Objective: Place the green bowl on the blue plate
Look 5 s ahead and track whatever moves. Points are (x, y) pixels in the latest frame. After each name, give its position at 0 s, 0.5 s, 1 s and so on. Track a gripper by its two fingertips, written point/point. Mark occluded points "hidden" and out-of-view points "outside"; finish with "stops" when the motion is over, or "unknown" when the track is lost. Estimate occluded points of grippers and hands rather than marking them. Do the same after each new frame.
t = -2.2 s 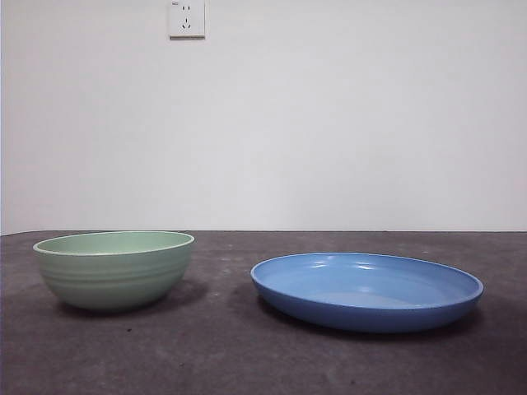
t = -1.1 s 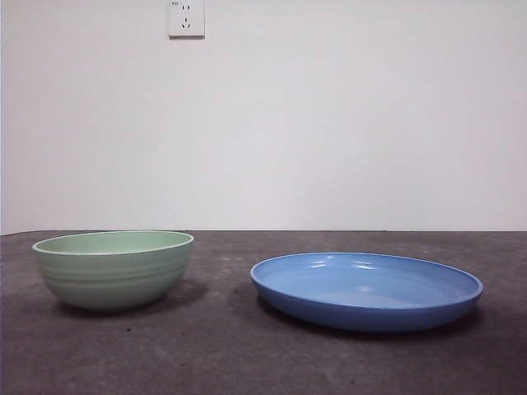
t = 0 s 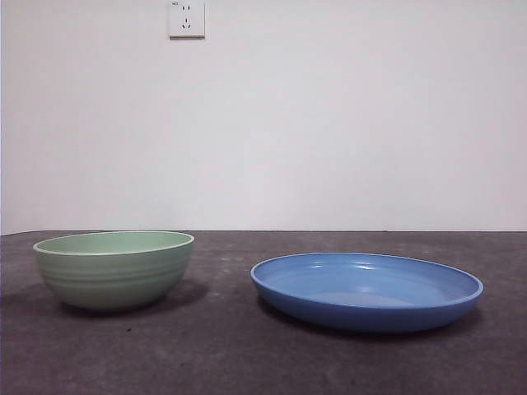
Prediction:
green bowl: (114, 271) (114, 271) (114, 271) (114, 271) (114, 271) (114, 271) (114, 271) (112, 269) (128, 241) (189, 163) (312, 211)
left gripper: outside outside outside outside (38, 41)/(0, 78) (54, 141)/(0, 179) (76, 227)/(4, 263) (86, 261)/(24, 284) (82, 241)/(68, 243) (140, 158)/(130, 160) (258, 208)/(249, 209)

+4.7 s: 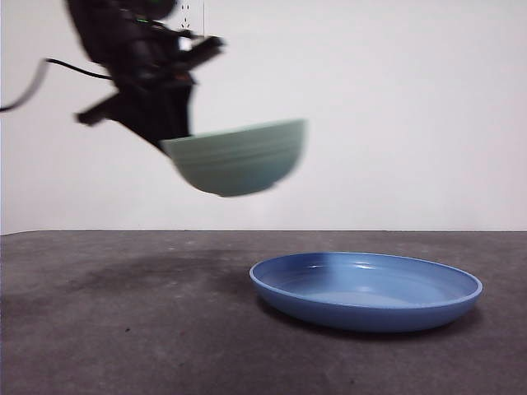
green bowl: (235, 157) (344, 234) (359, 263) (359, 265) (359, 267) (359, 267) (359, 267) (359, 267) (360, 266) (355, 261) (305, 248)
blue plate: (366, 292) (366, 292) (366, 292) (366, 292) (366, 292) (366, 292) (366, 292) (366, 292) (367, 292) (364, 288) (313, 276)
left gripper: (186, 154)/(176, 156) (289, 230)/(279, 232) (302, 252)/(290, 254) (296, 146)/(256, 167) (291, 66)/(230, 100) outside outside outside outside outside outside
right gripper: outside outside outside outside outside outside (477, 105)/(525, 142) (449, 239)/(504, 268) (443, 285)/(467, 291) (439, 282)/(453, 280) (394, 264)/(406, 261)

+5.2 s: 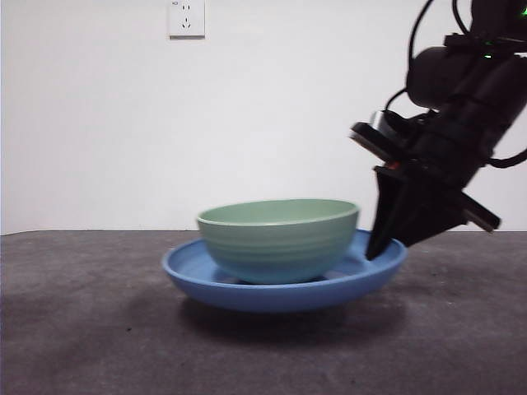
green bowl: (278, 242) (241, 241) (227, 258) (223, 266) stops
blue plate: (284, 270) (244, 268) (235, 286) (235, 293) stops
right gripper: (369, 259)/(381, 256) (332, 264)/(344, 263) (312, 263)/(340, 275) (325, 202)/(356, 222) (472, 77)/(486, 100) outside outside outside outside outside outside

